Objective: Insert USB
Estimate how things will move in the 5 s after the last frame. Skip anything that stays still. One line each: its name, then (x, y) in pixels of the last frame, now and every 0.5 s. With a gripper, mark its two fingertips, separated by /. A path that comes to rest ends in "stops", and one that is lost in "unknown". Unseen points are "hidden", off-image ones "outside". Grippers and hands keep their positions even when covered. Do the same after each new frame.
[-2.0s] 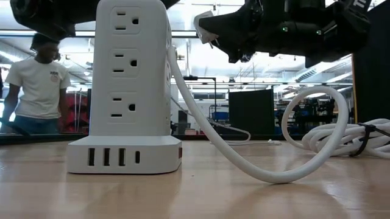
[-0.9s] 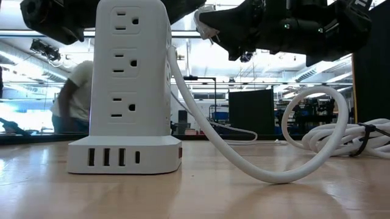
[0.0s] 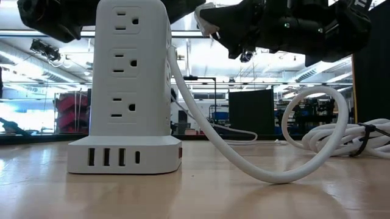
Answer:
white USB charger plug: (207, 21) (205, 13) (205, 12) (205, 12) (205, 9) (204, 11) (204, 15) (204, 17) (204, 19) (204, 19) (204, 31)
robot's left gripper: (204, 5)/(204, 5) (204, 6)/(204, 6) (203, 10)/(206, 2) (199, 12)/(203, 1) (197, 15)/(201, 2) (190, 9)/outside (185, 1)/outside (190, 1)/outside (198, 7)/(198, 7) (201, 12)/(201, 12) (203, 21)/(203, 21)
robot's right gripper: (200, 13)/(197, 20) (197, 2)/(195, 10) (197, 3)/(195, 11) (196, 6)/(194, 13) (197, 0)/(195, 8) (196, 7)/(194, 14) (195, 11)/(194, 18) (195, 11)/(194, 19) (195, 16)/(194, 23) (195, 6)/(194, 14) (194, 15)/(193, 22)

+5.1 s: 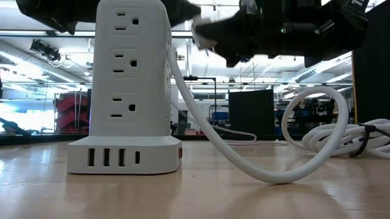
white power strip tower: (128, 89) (128, 89) (128, 89) (128, 89) (128, 89) (128, 89) (128, 89) (160, 95) (190, 101) stops
white USB charger plug: (204, 35) (203, 38) (202, 28) (204, 17) (205, 14) (204, 10) (203, 7) (201, 9) (199, 13) stops
thin white USB cable: (192, 120) (192, 121) (192, 117) (192, 115) (192, 116) (193, 119) (193, 122) (185, 121) (174, 119) stops
robot's left gripper: (203, 31)/(203, 31) (202, 34)/(202, 34) (193, 21)/(197, 9) (176, 25)/(176, 11) outside outside (61, 75)/outside (147, 132)/(131, 133) (167, 132)/(162, 136) (163, 113)/(166, 117) (153, 100)/(149, 97)
robot's right gripper: (194, 27)/(192, 33) (193, 35)/(192, 41) (192, 21)/(191, 27) (192, 14)/(192, 21) outside/(194, 9) outside/(190, 3) outside/(189, 4) outside/(188, 9) (191, 7)/(187, 16) stops

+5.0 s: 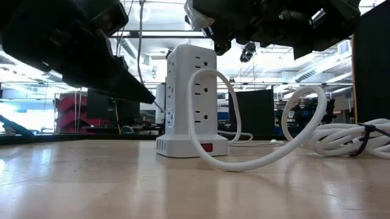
white USB charger plug: (199, 15) (199, 15) hidden hidden hidden hidden (210, 46) (225, 88) (244, 86) (261, 66) (266, 28)
thin white USB cable: (174, 119) (174, 119) (192, 103) (192, 103) (192, 103) (192, 106) (195, 121) (208, 133) (210, 133) (210, 128) (210, 123)
robot's left gripper: (153, 100)/(149, 97) (166, 76)/(163, 71) (195, 62)/(185, 77) (195, 77)/(182, 97) (195, 85)/(182, 105) (198, 69)/(187, 89) (160, 98)/(149, 114) (189, 117)/(186, 132) (179, 108)/(179, 123) (170, 107)/(169, 121) (142, 77)/(144, 86)
robot's right gripper: (191, 8)/(187, 17) (191, 7)/(187, 16) outside outside outside outside (202, 56)/(202, 59) (220, 91)/(219, 94) (239, 96)/(235, 101) (258, 65)/(248, 75) (263, 20)/(248, 35)

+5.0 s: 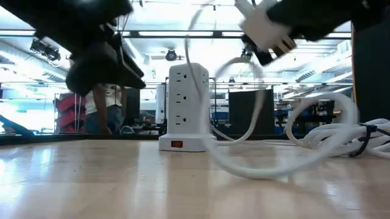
white USB charger plug: (266, 28) (224, 3) hidden (193, 3) (171, 24) (172, 13) (174, 16) (177, 18) (179, 18) (182, 19) (185, 21)
thin white USB cable: (210, 123) (204, 116) (233, 97) (207, 111) (178, 121) (182, 114) (183, 114) stops
robot's left gripper: (142, 77)/(144, 86) (149, 50)/(147, 48) (166, 12)/(164, 6) (168, 24)/(172, 22) (159, 30)/(162, 29) (162, 32)/(160, 24) (171, 11)/(166, 6) (181, 11)/(173, 9) (180, 12)/(172, 10) (188, 17)/(182, 16) (187, 19)/(183, 20)
robot's right gripper: (263, 20)/(248, 35) outside/(209, 4) outside outside/(183, 6) (165, 17)/(161, 26) (168, 3)/(162, 13) (169, 8)/(163, 18) (172, 9)/(165, 19) (174, 7)/(166, 18) (176, 7)/(168, 19) outside/(164, 24)

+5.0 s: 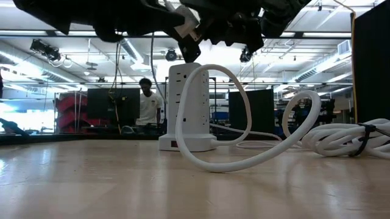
white USB charger plug: (185, 21) (169, 23) (149, 43) (138, 42) (119, 23) (100, 4) (128, 27) (151, 56) (161, 65) (164, 64) (165, 65)
thin white USB cable: (184, 117) (182, 116) (173, 120) (168, 119) (156, 117) (144, 115) (133, 128) (139, 135) (141, 138) stops
robot's left gripper: (187, 19)/(183, 20) (173, 13)/(167, 17) (153, 37)/(147, 46) (129, 32)/(128, 42) (87, 1)/(86, 9) outside (130, 28)/(125, 33) (156, 47)/(151, 60) (164, 61)/(162, 74) (165, 56)/(164, 69) (166, 59)/(165, 72)
robot's right gripper: outside/(164, 24) outside/(164, 25) (174, 28)/(165, 48) (172, 49)/(172, 49) (171, 51)/(171, 52) (170, 49)/(170, 49) (170, 58)/(170, 58) (175, 69)/(175, 69) (182, 89)/(182, 89) (192, 102)/(192, 102) (198, 103)/(198, 103)

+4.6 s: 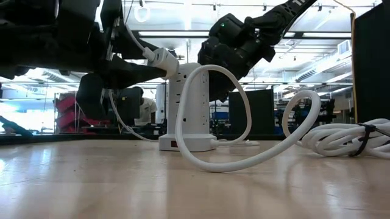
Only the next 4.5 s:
white USB charger plug: (164, 63) (166, 65) (167, 66) (167, 67) (168, 68) (166, 69) (160, 70) (155, 70) stops
robot's left gripper: (165, 57)/(164, 70) (167, 61)/(166, 74) (170, 73)/(168, 86) (176, 72)/(174, 86) (177, 75)/(176, 88) (168, 75)/(167, 88) (162, 74)/(161, 88) (157, 76)/(156, 89) (161, 73)/(160, 86) (156, 73)/(156, 86)
robot's right gripper: (194, 104)/(194, 104) (198, 102)/(198, 102) (196, 99)/(196, 99) (189, 90)/(189, 90) (189, 93)/(189, 93) (195, 104)/(195, 104) (198, 105)/(198, 105) (204, 109)/(204, 109) (205, 111)/(205, 111) (206, 112)/(206, 112)

